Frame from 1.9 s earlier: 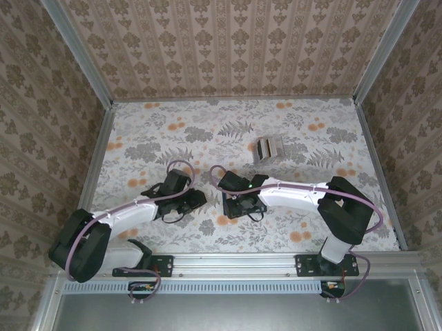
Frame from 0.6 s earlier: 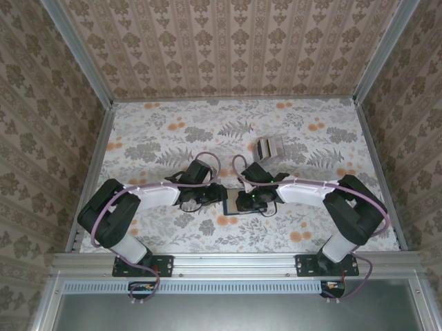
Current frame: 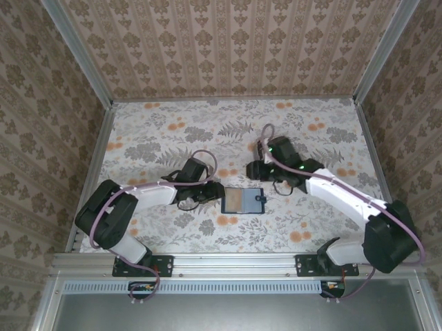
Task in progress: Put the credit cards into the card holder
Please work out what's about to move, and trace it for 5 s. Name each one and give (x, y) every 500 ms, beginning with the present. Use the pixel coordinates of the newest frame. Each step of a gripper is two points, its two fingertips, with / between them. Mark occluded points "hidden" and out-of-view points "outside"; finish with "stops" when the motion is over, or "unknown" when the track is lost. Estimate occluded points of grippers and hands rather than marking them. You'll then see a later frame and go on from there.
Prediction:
clear stand with cards: (268, 150) (268, 150) (266, 151) (265, 152) stops
orange credit card: hidden (273, 147) hidden hidden (267, 149) (267, 149) (267, 150) (267, 149) (269, 147) (273, 149) (266, 159)
robot's left gripper: (217, 196)/(224, 194) (203, 192)/(211, 190) (194, 201)/(202, 198) (193, 201)/(202, 199) (194, 201)/(203, 198) (194, 202)/(203, 199) (197, 200)/(205, 197) (199, 202)/(207, 200) (201, 201)/(209, 198) (203, 199)/(212, 196) (220, 184)/(227, 182)
robot's right gripper: (248, 172)/(258, 172) (270, 140)/(282, 141) (263, 147)/(276, 148) (259, 148)/(270, 150) (261, 148)/(265, 149) (261, 148)/(265, 149) (262, 147)/(264, 148) (263, 147)/(264, 147) (270, 150)/(270, 150) (276, 144)/(276, 144) (279, 152)/(280, 152)

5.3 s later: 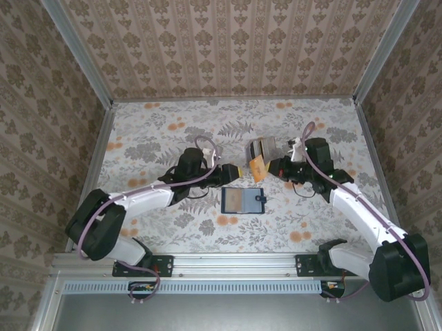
orange credit card: (258, 168) (250, 171) (236, 175) stops
blue patterned credit card: hidden hidden hidden hidden hidden hidden hidden (261, 148) (265, 152) (272, 158) (250, 202)
robot's left gripper: (235, 176)/(241, 174) (247, 168)/(248, 168) (235, 169)/(237, 166) (215, 175)/(222, 172) (199, 179)/(208, 176) (196, 182)/(205, 179) (195, 183)/(204, 180) (196, 183)/(204, 180) (196, 184)/(205, 181) (204, 187)/(212, 185) (213, 198)/(222, 198)
robot's right gripper: (266, 168)/(266, 168) (257, 168)/(257, 168) (260, 175)/(263, 176) (260, 172)/(269, 173) (259, 147)/(271, 148) (257, 146)/(269, 147) (255, 146)/(264, 147) (257, 144)/(262, 145) (264, 147)/(264, 147) (274, 155)/(275, 155) (254, 199)/(254, 199)

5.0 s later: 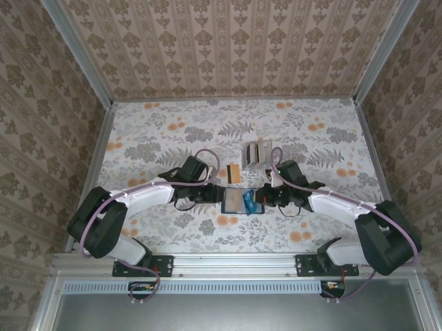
blue patterned credit card: (250, 202) (245, 200) (245, 198) (244, 196) (244, 195) (244, 195) (243, 195) (242, 195) (240, 195) stops
robot's right gripper: (254, 199)/(254, 199) (250, 197)/(250, 197) (250, 193)/(250, 193) (248, 192)/(249, 192) (244, 194)/(246, 195) (245, 194)/(245, 194) (244, 196)/(244, 196) (243, 195)/(243, 195) (241, 196)/(241, 196) (239, 196)/(240, 196) (237, 195)/(240, 196)

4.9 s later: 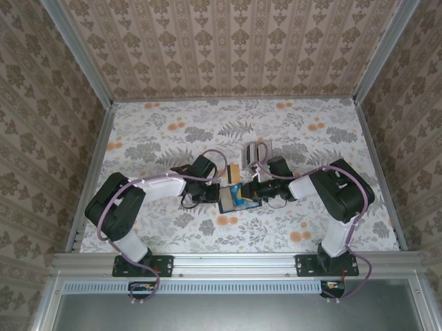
blue patterned credit card: (238, 194) (240, 196) (241, 195) (235, 198) (238, 199) (239, 198) (229, 201) stops
robot's right gripper: (237, 196)/(238, 196) (239, 195)/(243, 197) (243, 196)/(244, 197) (237, 200)/(237, 200) (240, 199)/(244, 200) (244, 198)/(245, 198) (235, 202)/(236, 202) (240, 201)/(243, 202) (235, 206)/(237, 206) (234, 202)/(239, 203) (248, 208)/(257, 210)

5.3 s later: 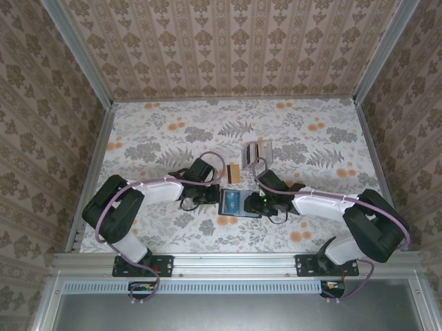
clear stand with cards: (258, 154) (258, 154) (258, 154) (258, 154) (258, 154) (258, 154) (257, 154) (254, 155) (251, 156) stops
teal striped credit card: hidden hidden hidden hidden hidden hidden hidden hidden (256, 153) (257, 153) (259, 163)
robot's left gripper: (218, 200)/(218, 200) (218, 200)/(218, 200) (219, 200)/(219, 200) (208, 200)/(208, 200) (207, 198)/(209, 197) (208, 197)/(214, 196) (196, 198)/(205, 197) (195, 197)/(203, 196) (195, 200)/(203, 199) (195, 199)/(203, 198) (201, 198)/(208, 198)
robot's right gripper: (246, 208)/(254, 210) (241, 206)/(246, 207) (233, 201)/(238, 202) (220, 198)/(224, 199) (225, 182)/(233, 182) (260, 156)/(274, 159) (252, 149)/(266, 151) (249, 149)/(260, 151) (250, 148)/(256, 150) (256, 151)/(256, 151) (265, 154)/(266, 154)

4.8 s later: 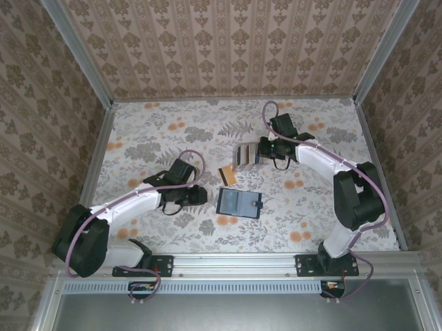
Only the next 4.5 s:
teal striped credit card: (258, 153) (261, 177) (247, 205) (244, 203) (242, 201) (238, 199) (239, 201) (238, 202) (234, 202) (231, 201)
robot's left gripper: (197, 199)/(205, 199) (206, 201)/(214, 201) (213, 206)/(221, 206) (214, 205)/(221, 205) (215, 206)/(219, 206) stops
robot's right gripper: (259, 151)/(260, 151) (265, 175)/(265, 175) (251, 202)/(251, 202) (248, 201)/(248, 201) (247, 199)/(247, 199) (242, 197)/(243, 197) (243, 199)/(244, 199) (243, 202)/(243, 202) (235, 199)/(236, 199) (234, 198)/(238, 200)

